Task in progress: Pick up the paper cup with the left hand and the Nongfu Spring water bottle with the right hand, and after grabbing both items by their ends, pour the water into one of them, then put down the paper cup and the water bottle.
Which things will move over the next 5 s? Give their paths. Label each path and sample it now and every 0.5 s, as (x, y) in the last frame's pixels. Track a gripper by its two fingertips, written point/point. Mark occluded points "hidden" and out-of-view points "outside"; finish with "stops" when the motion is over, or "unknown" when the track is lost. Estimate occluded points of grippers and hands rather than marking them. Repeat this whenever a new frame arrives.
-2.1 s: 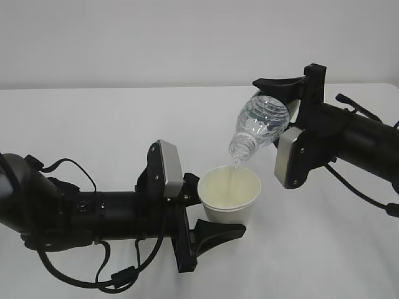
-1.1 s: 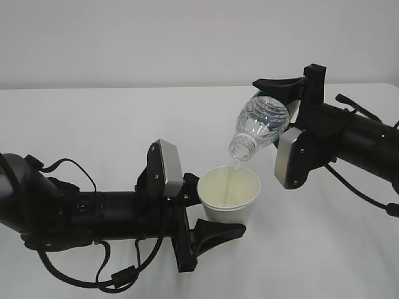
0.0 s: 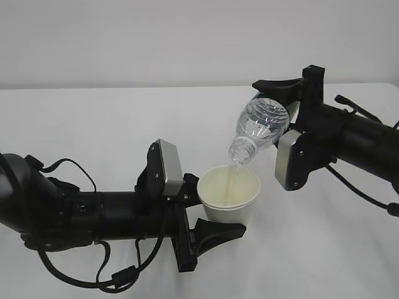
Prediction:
white paper cup: (228, 199) (228, 199) (229, 202) (229, 203) (229, 204) (229, 204) (229, 204) (230, 204) (230, 206) (230, 208) (231, 212)
robot's left gripper: (231, 200)/(242, 229) (232, 201)/(242, 229) (233, 204)/(242, 233) (233, 205)/(243, 235) (233, 205)/(243, 235) (233, 205)/(243, 235) (233, 205)/(242, 235) (233, 205)/(242, 235) (233, 207)/(242, 237) (234, 209)/(243, 239) (235, 213)/(243, 245)

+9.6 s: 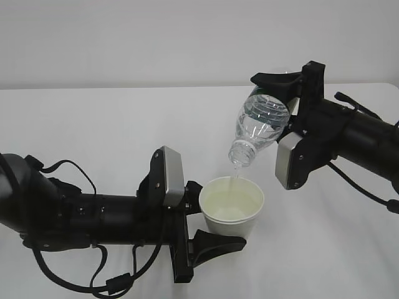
clear water bottle with green label: (266, 115) (266, 115) (266, 115) (266, 115) (266, 115) (266, 113) (267, 111) (270, 106) (277, 99) (288, 91) (299, 84)
robot's right gripper: (254, 103)/(257, 76) (255, 103)/(257, 75) (255, 103)/(257, 75) (255, 103)/(257, 75) (255, 103)/(257, 75) (254, 103)/(258, 75) (253, 104)/(259, 74) (251, 104)/(261, 73) (252, 101)/(267, 70) (257, 96)/(277, 69) (271, 91)/(296, 72)

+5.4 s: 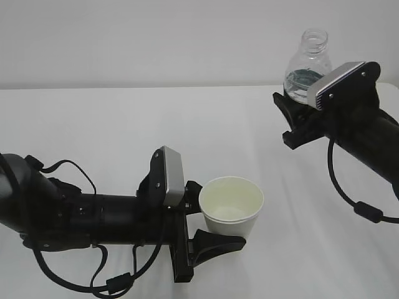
white paper cup: (231, 210) (231, 210) (231, 210) (230, 209) (230, 208) (229, 207) (229, 207) (229, 207) (229, 206) (228, 200) (222, 185)
clear water bottle with green label: (307, 78) (331, 74) (351, 78) (338, 103) (330, 117) (329, 122) (327, 127) (325, 131) (326, 134) stops
robot's left gripper: (234, 211)/(242, 241) (234, 211)/(242, 241) (234, 210)/(242, 241) (233, 210)/(242, 240) (233, 209)/(242, 239) (233, 208)/(242, 238) (233, 208)/(242, 238) (233, 208)/(242, 238) (232, 207)/(242, 236) (231, 202)/(241, 231) (226, 190)/(239, 215)
robot's right gripper: (278, 95)/(304, 79) (302, 94)/(330, 83) (323, 97)/(353, 91) (315, 121)/(344, 115) (307, 132)/(334, 128) (306, 135)/(332, 132) (304, 143)/(330, 140) (299, 143)/(329, 139) (306, 145)/(339, 140) (310, 154)/(344, 150) (317, 165)/(352, 161)

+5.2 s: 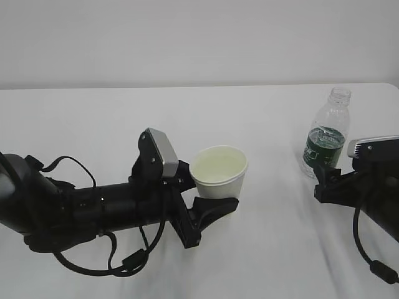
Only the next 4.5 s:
white paper cup: (219, 177) (205, 157) (182, 142) (152, 128) (120, 117) (95, 110) (82, 107) (73, 111) (72, 127) (72, 132)
robot's left gripper: (221, 181)/(235, 204) (206, 162)/(224, 180) (188, 148)/(206, 163) (153, 134)/(172, 145) (121, 124)/(141, 132) (94, 119)/(115, 125) (80, 117)/(101, 121) (74, 122)/(96, 126) (71, 136)/(93, 139) (69, 140)/(94, 143)

